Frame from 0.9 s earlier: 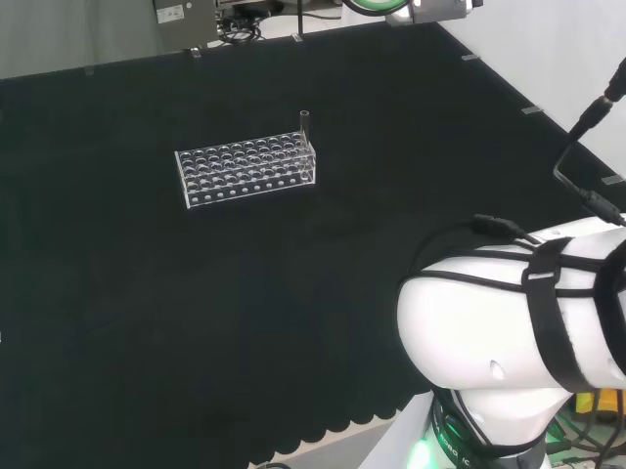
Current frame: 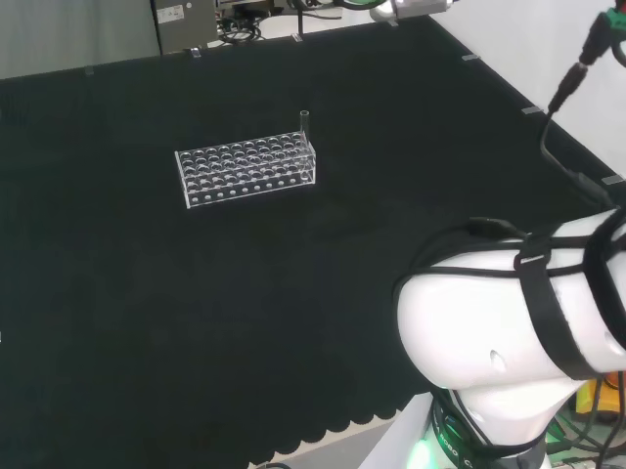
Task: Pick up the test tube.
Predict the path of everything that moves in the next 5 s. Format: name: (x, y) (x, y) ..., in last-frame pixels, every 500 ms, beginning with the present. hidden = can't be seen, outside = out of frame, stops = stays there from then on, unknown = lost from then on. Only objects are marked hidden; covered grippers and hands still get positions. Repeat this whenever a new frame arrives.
robot's hand: outside outside outside (314, 23) (315, 38) (315, 58) (313, 81) (309, 106) (306, 116) (307, 125) (307, 124)

